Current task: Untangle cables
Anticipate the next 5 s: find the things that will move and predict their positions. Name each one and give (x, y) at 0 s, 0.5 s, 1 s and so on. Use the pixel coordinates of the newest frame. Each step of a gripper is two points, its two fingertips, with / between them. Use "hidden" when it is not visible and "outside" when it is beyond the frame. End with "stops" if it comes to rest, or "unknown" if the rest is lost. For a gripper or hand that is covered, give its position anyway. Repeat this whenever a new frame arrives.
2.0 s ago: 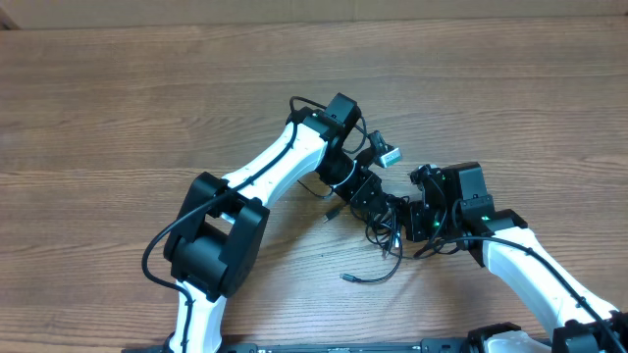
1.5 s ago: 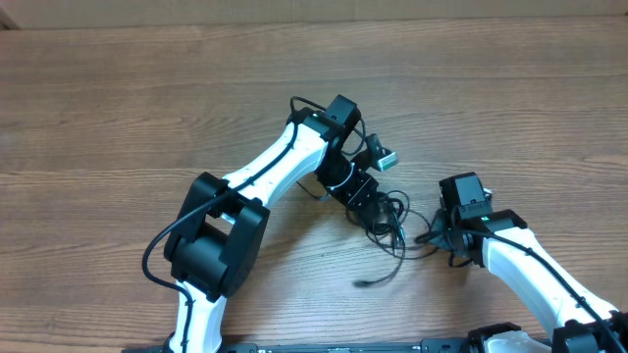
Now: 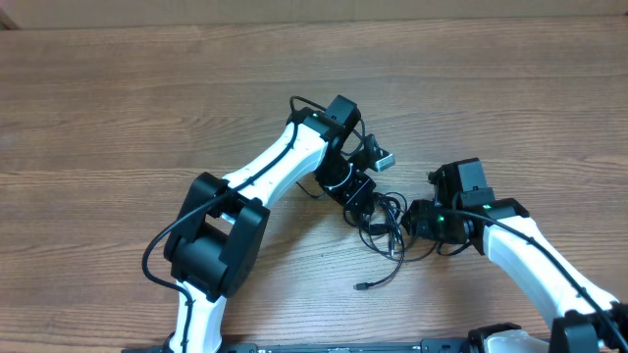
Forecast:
tangled black cables: (386, 227) (388, 225) (391, 222) (391, 222) (391, 222) (391, 222) (395, 215) (399, 209) (402, 207) stops
robot's left gripper: (371, 212)/(372, 212) (370, 212)/(370, 212) (356, 211)/(356, 211) (346, 200)/(366, 212) (340, 186)/(364, 201) (344, 193)/(366, 209) (350, 206)/(350, 206) (376, 175)/(376, 175) (392, 181)/(392, 181) (391, 184)/(391, 184) (383, 183)/(383, 183)
robot's right gripper: (407, 224)/(427, 227) (418, 228)/(418, 228) (471, 234)/(480, 241) (451, 221)/(476, 240) (443, 216)/(477, 241) (443, 216)/(476, 241) (443, 227)/(474, 251) (427, 203)/(456, 217) (409, 204)/(418, 205) (424, 207)/(432, 209) (427, 205)/(446, 212)

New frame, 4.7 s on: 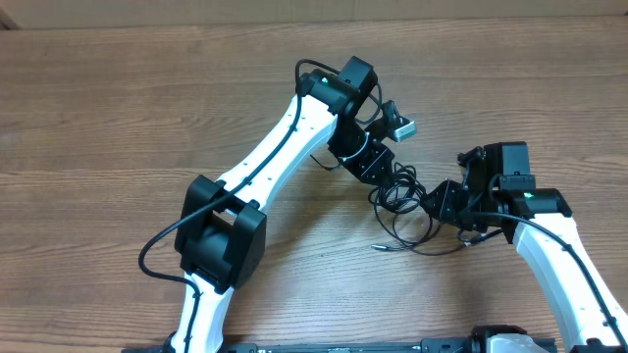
robot's left gripper: (391, 184)/(391, 184) (378, 181)/(379, 181) (401, 175)/(401, 175) (407, 175)/(407, 175) (408, 174)/(408, 173) (384, 172)/(408, 166) (377, 170)/(396, 169) (386, 179)/(400, 180) (395, 183)/(396, 184) (382, 187)/(382, 187) (357, 170)/(357, 170)
robot's right gripper: (427, 206)/(438, 210) (418, 205)/(435, 210) (395, 203)/(407, 204) (395, 193)/(404, 192) (397, 194)/(401, 194) (404, 197)/(404, 197) (403, 191)/(403, 191) (402, 184)/(402, 184) (402, 180)/(402, 180) (411, 189)/(411, 189) (449, 212)/(449, 212)

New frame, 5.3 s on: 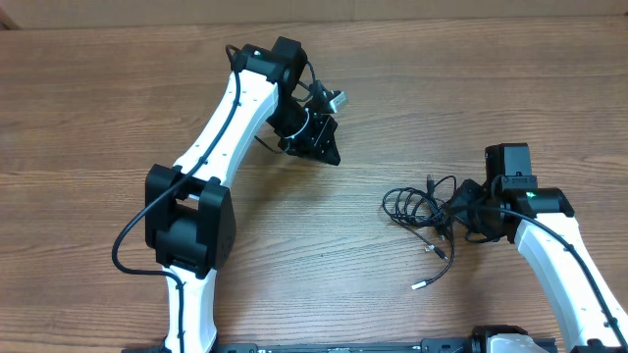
tangled black cables: (425, 217) (425, 217) (424, 217) (422, 216) (419, 216) (409, 209) (402, 200) (394, 188) (374, 160) (364, 157) (357, 173)
robot's left gripper: (340, 163)/(340, 163) (373, 159)/(388, 164) (387, 180)/(404, 187) (398, 192)/(411, 202) (387, 195)/(387, 195) (373, 187)/(374, 187) (352, 157)/(352, 157) (341, 134)/(342, 134) (331, 109)/(332, 109) (362, 111)/(364, 112) (378, 113)/(379, 114)
robot's right gripper: (459, 213)/(459, 213) (454, 212)/(454, 212) (452, 212)/(452, 212) (452, 212)/(452, 212) (453, 215)/(453, 215) (453, 218)/(453, 218) (454, 219)/(454, 219) (455, 219)/(456, 220) (444, 209)/(455, 215) (394, 191)/(411, 190) (392, 176)/(408, 173)

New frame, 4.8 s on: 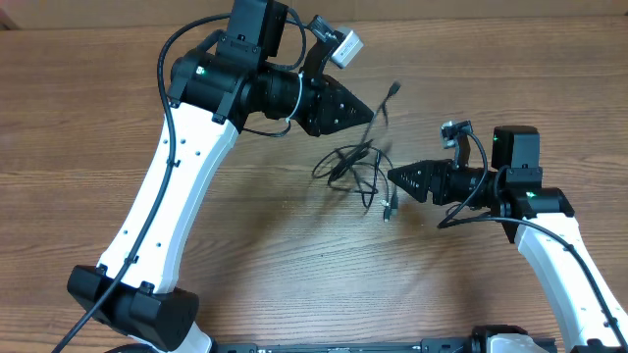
tangled black cables: (361, 165) (351, 185) (346, 193) (346, 193) (346, 193) (351, 171) (344, 154) (333, 170) stops
robot's left gripper: (371, 115)/(372, 116) (356, 118)/(361, 120) (315, 142)/(332, 147) (327, 169)/(348, 180) (336, 180)/(339, 182) (346, 144)/(347, 145) (350, 86)/(353, 89) (336, 101)/(353, 112) (332, 131)/(356, 135) (350, 159)/(371, 153) (342, 152)/(360, 145)
robot's right gripper: (392, 176)/(408, 173) (402, 191)/(419, 192) (422, 202)/(444, 207) (421, 203)/(446, 208) (421, 205)/(446, 210) (421, 205)/(446, 210) (409, 195)/(432, 198) (406, 201)/(429, 204) (416, 209)/(442, 212) stops

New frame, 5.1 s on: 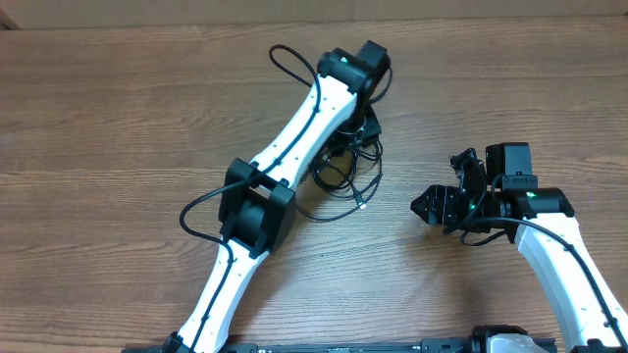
tangled black cables: (337, 171) (333, 156) (330, 141) (327, 126) (292, 179) (291, 196) (301, 208) (314, 215) (326, 222) stops
robot's left gripper: (345, 155)/(363, 148) (349, 148)/(350, 148) (344, 80)/(344, 80) (328, 77)/(328, 77) (263, 160)/(263, 160) (318, 158)/(319, 158) (340, 161)/(344, 162) (321, 168)/(338, 173) (331, 199)/(349, 203) (339, 218)/(362, 216) (356, 212)/(357, 212)
robot's right gripper: (416, 210)/(442, 213) (417, 211)/(442, 214) (417, 211)/(442, 214) (417, 213)/(443, 216) (416, 212)/(443, 215) (389, 200)/(410, 199) (392, 207)/(414, 206) (405, 212)/(439, 219) stops

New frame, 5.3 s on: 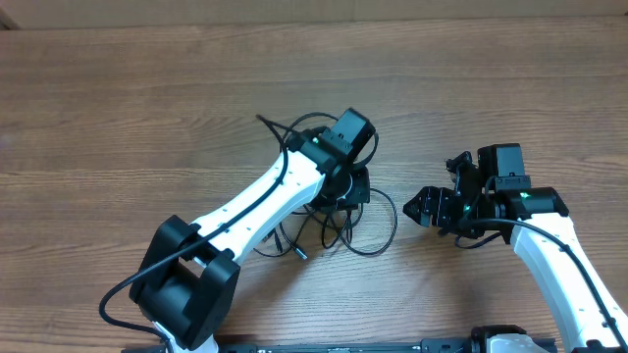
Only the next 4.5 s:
tangled black cables: (329, 220) (319, 207) (312, 176) (319, 179) (327, 181) (343, 179) (385, 174) (374, 177) (363, 184) (359, 186)
robot's left gripper: (353, 203)/(353, 203) (344, 139)/(344, 139) (330, 78)/(331, 78) (343, 74)/(343, 74) (372, 72)/(372, 72) (367, 76)/(368, 76) (250, 48)/(250, 48) (96, 37)/(96, 37) (132, 51)/(134, 50) (205, 71)/(205, 71)
robot's right gripper: (409, 213)/(439, 219) (409, 213)/(439, 220) (408, 212)/(440, 218) (382, 194)/(404, 187) (359, 197)/(379, 186) (381, 206)/(406, 214) (461, 209)/(486, 227) (468, 211)/(496, 231) (420, 198)/(446, 208) (393, 195)/(396, 195)

